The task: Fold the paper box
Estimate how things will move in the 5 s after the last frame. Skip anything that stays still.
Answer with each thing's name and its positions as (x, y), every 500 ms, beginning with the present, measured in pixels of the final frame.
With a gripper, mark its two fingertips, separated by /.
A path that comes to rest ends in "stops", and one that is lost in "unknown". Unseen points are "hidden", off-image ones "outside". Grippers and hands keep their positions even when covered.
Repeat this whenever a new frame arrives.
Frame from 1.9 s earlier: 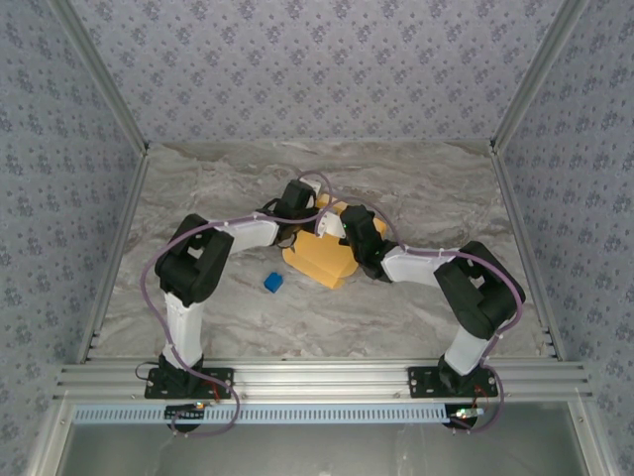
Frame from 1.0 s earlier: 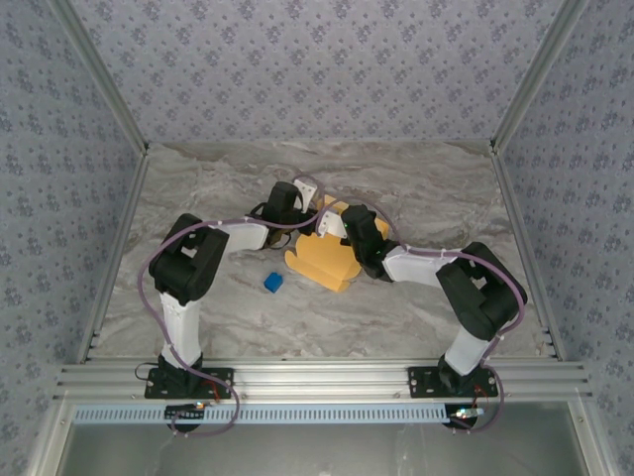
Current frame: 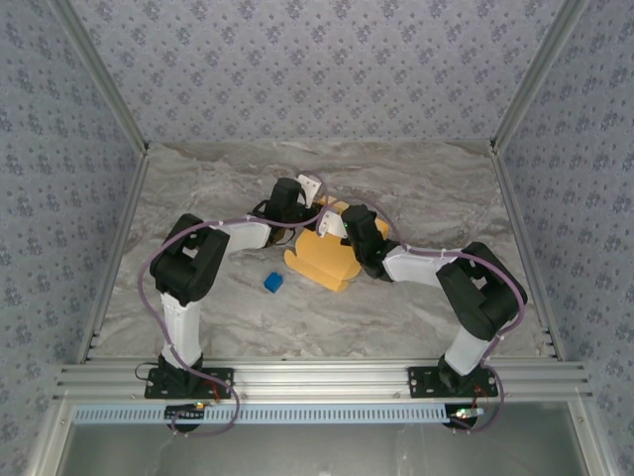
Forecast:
orange paper box: (333, 244) (333, 244) (332, 243) (325, 241) (321, 239) (320, 239) stops
robot's left gripper: (318, 205)/(325, 208) (317, 206)/(324, 210) (321, 208)/(323, 209) (312, 206)/(313, 206) (300, 205)/(301, 206) (296, 206)/(298, 206) (294, 207)/(295, 207) stops
robot's right gripper: (351, 211)/(351, 211) (351, 211)/(352, 211) (351, 211)/(352, 208) (349, 211)/(357, 198) (356, 211)/(380, 196) (336, 204)/(360, 200) (336, 207)/(358, 208) (331, 206)/(348, 209) (334, 201)/(345, 205) (345, 200)/(363, 202) (329, 213)/(351, 214)

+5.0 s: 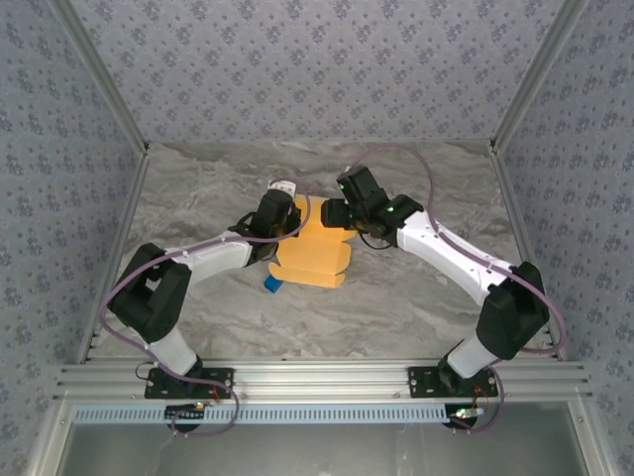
robot's right gripper: (329, 213)/(351, 214) (328, 218)/(350, 219) (321, 210)/(338, 214) (324, 223)/(344, 224) (333, 242)/(354, 242) (333, 238)/(355, 240) (330, 233)/(347, 234) (320, 236)/(335, 234) (325, 239)/(341, 234) (359, 227)/(376, 220) (359, 229)/(369, 224)

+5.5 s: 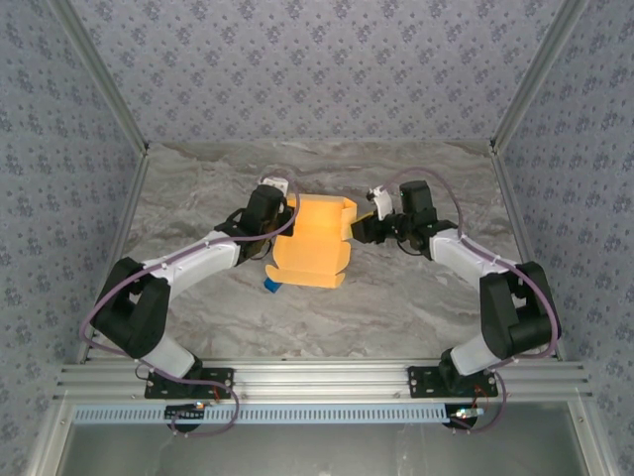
robot's right gripper: (349, 227)/(356, 222) (342, 225)/(348, 221) (338, 223)/(348, 217) (337, 219)/(350, 211) (332, 217)/(345, 209) (337, 212)/(349, 208) (346, 211)/(351, 210) (350, 209)/(352, 209) (343, 217)/(356, 214) (332, 223)/(353, 218) (331, 229)/(359, 218)

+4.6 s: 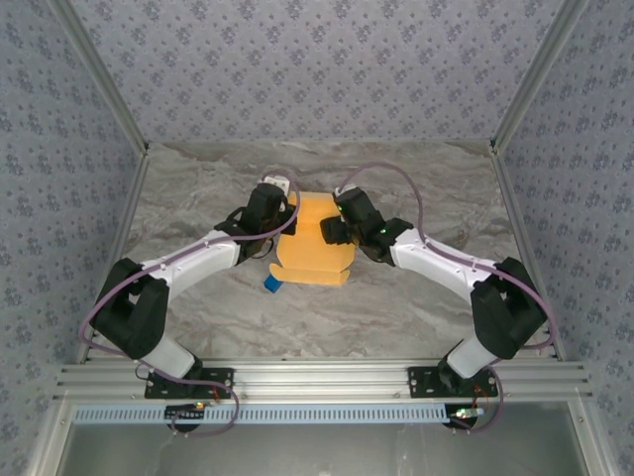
robot's right gripper: (329, 225)/(353, 219) (337, 228)/(361, 218) (340, 228)/(350, 224) (344, 223)/(351, 221) (351, 218)/(357, 217) (354, 217)/(359, 216) (351, 218)/(357, 217) (352, 216)/(357, 215) (355, 216)/(360, 215) (343, 219)/(358, 218) (336, 217)/(363, 213)

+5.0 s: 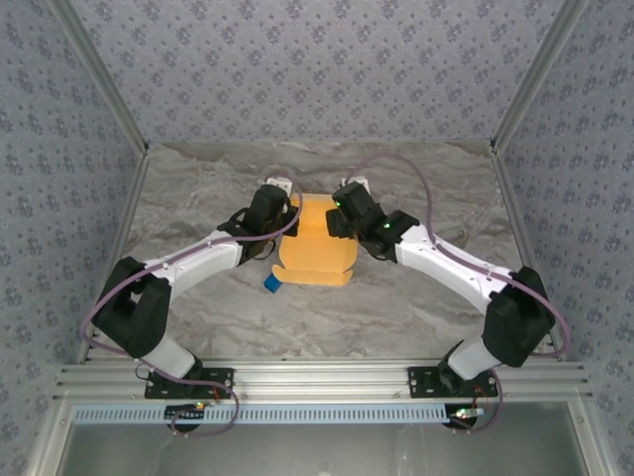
orange paper box: (317, 239) (315, 243) (311, 250) (313, 254) (316, 257) (318, 259) (319, 261) (322, 252) (325, 248) stops
robot's left gripper: (291, 210)/(292, 210) (288, 213)/(289, 214) (293, 223)/(294, 223) (294, 238)/(295, 239) (301, 243)/(302, 244) (304, 245)/(305, 246) (313, 245)/(313, 246) (326, 236)/(326, 238) (332, 236)/(331, 239) (339, 229)/(338, 242) (340, 229)/(339, 244)
robot's right gripper: (336, 217)/(363, 213) (344, 219)/(371, 214) (364, 213)/(393, 209) (379, 226)/(408, 224) (385, 232)/(413, 230) (385, 234)/(413, 232) (392, 232)/(420, 231) (411, 230)/(441, 233) stops

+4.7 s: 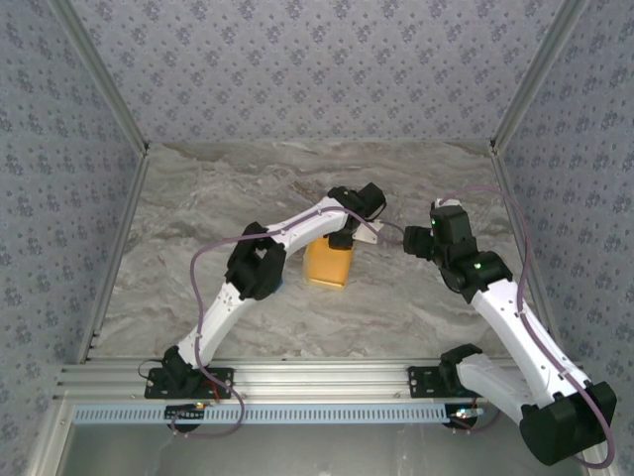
orange paper box: (328, 251) (327, 251) (327, 252) (326, 252) (323, 248) (311, 232) stops
robot's left gripper: (339, 229)/(338, 243) (341, 227)/(341, 242) (354, 203)/(359, 219) (275, 195)/(292, 201) (230, 253)/(250, 248) (236, 274)/(257, 269) (257, 281)/(280, 284) (270, 277)/(285, 284) (280, 281)/(288, 286) (314, 244)/(322, 251) (313, 237)/(320, 245)
robot's right gripper: (413, 233)/(443, 236) (412, 233)/(442, 236) (410, 246)/(437, 249) (362, 293)/(375, 290) (341, 291)/(349, 289) (313, 277)/(319, 276) (314, 267)/(326, 263) (343, 259)/(359, 257) (368, 245)/(386, 245) (386, 240)/(410, 241) (393, 247)/(418, 248)

